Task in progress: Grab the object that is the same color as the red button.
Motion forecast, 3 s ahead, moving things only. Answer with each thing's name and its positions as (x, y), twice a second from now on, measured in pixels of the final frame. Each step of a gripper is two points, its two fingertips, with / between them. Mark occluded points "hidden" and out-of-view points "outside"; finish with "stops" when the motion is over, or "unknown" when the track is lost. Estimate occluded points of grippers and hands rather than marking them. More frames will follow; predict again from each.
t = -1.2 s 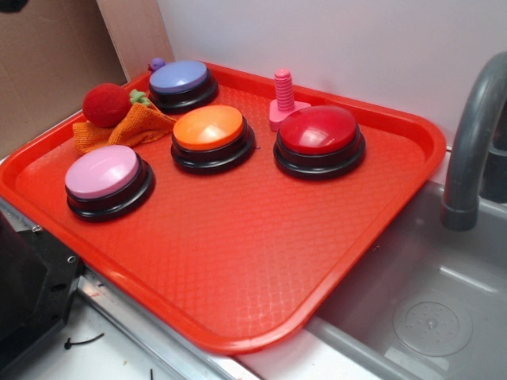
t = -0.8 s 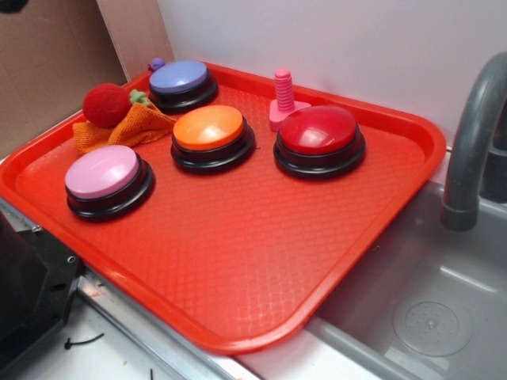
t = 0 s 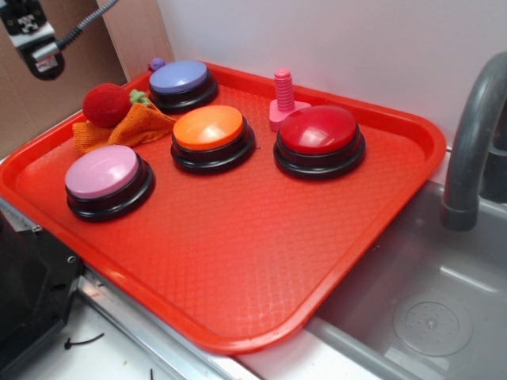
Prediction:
red plush tomato: (111, 104) (111, 104) (110, 105) (111, 106) (114, 96) (123, 61) (141, 27)
robot's right gripper: (30, 36)/(54, 66) (66, 61)/(95, 87) (81, 86)/(107, 109) (101, 106)/(125, 126) (102, 108)/(119, 122) (113, 66)/(136, 76) (160, 38)/(184, 48)

